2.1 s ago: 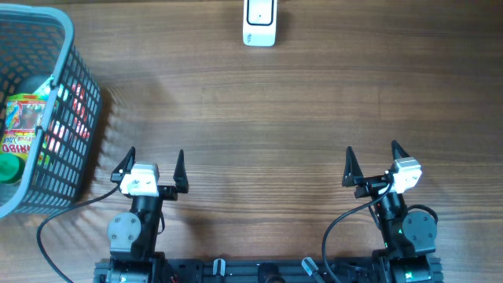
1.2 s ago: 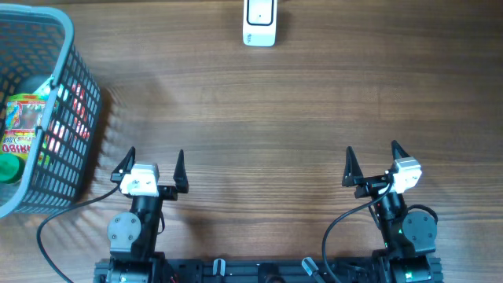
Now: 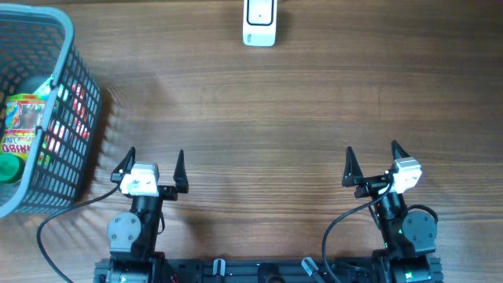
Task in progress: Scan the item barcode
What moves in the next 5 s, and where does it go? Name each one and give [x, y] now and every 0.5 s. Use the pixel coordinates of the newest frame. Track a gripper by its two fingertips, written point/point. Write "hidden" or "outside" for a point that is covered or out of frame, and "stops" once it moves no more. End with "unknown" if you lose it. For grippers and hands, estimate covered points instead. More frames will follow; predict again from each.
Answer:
robot's left gripper: [137, 148]/[180, 151] [154, 144]/[195, 155] [156, 127]/[197, 130] [12, 113]/[59, 72] outside outside/[2, 135] [0, 190]/[13, 149] outside outside/[3, 156] [20, 187]/[26, 166] [13, 183]/[18, 163]

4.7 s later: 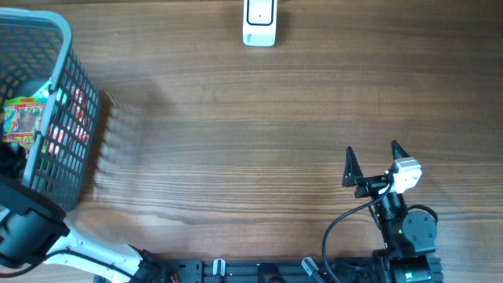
robot's left gripper: [18, 188]/[24, 167] outside/[3, 154] outside [41, 183]/[60, 147] [45, 185]/[67, 151] [18, 187]/[45, 150] [30, 196]/[58, 160] [31, 210]/[60, 175] [46, 216]/[74, 183] [54, 207]/[67, 191] [52, 213]/[77, 180]

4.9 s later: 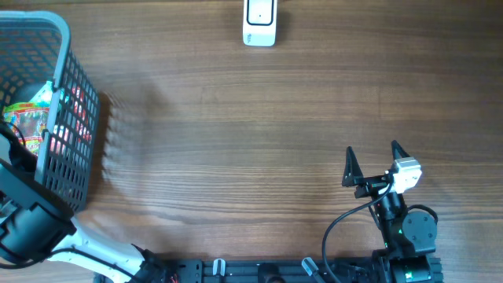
robot's left gripper: [51, 213]/[76, 180] [60, 205]/[73, 187] outside [130, 49]/[154, 37] [258, 102]/[281, 95] [241, 148]/[261, 139] [223, 119]/[263, 106] outside [22, 153]/[47, 119] [17, 147]/[46, 119] [40, 142]/[40, 142]

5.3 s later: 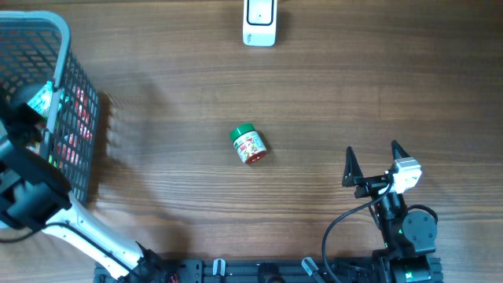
green Haribo bag: [27, 138] [60, 86] [194, 142] [196, 161] [198, 176] stops
robot's left gripper: [36, 141]/[36, 141] [77, 91]/[77, 91] [211, 146]/[211, 146] [191, 172]/[224, 153] [5, 102]/[35, 49] [10, 162]/[13, 117] [57, 168]/[62, 133] [80, 163]/[82, 139] [42, 151]/[45, 133] [96, 111]/[109, 91] [262, 150]/[283, 143]

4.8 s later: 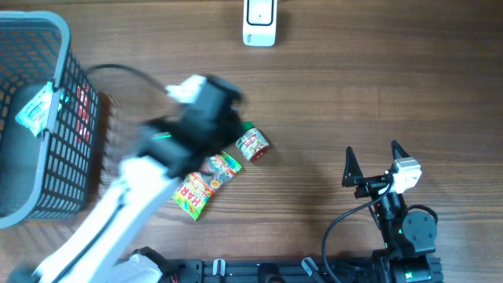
teal packet: [40, 108] [40, 108] [40, 108] [40, 108] [40, 108] [40, 108] [40, 108] [40, 108] [40, 108] [33, 102] [89, 109]
robot's left gripper: [225, 131]/[242, 121] [277, 164]/[298, 159] [265, 123]/[307, 113] [79, 124]/[117, 83] outside [37, 154]/[24, 119] [46, 121]/[34, 85] [51, 133]/[42, 100] [42, 116]/[42, 115] outside [188, 80]/[188, 79]

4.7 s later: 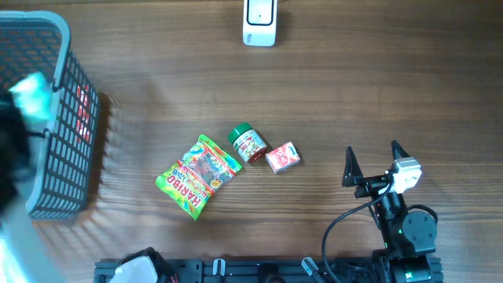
teal packet: [29, 98] [128, 116] [228, 133] [307, 147] stops
long red sachet: [83, 114] [83, 114] [83, 114] [83, 114] [83, 114] [83, 114] [84, 114] [90, 119] [73, 137] [68, 124] [71, 134]
robot's left gripper: [11, 113]/[11, 113] [267, 102]/[267, 102] [293, 143]/[307, 138] [211, 56]/[220, 51] outside/[12, 84] [20, 161]/[41, 122] [62, 136]/[88, 109] [71, 143]/[101, 120] [55, 172]/[78, 143] [55, 155]/[78, 126] [80, 146]/[81, 145]

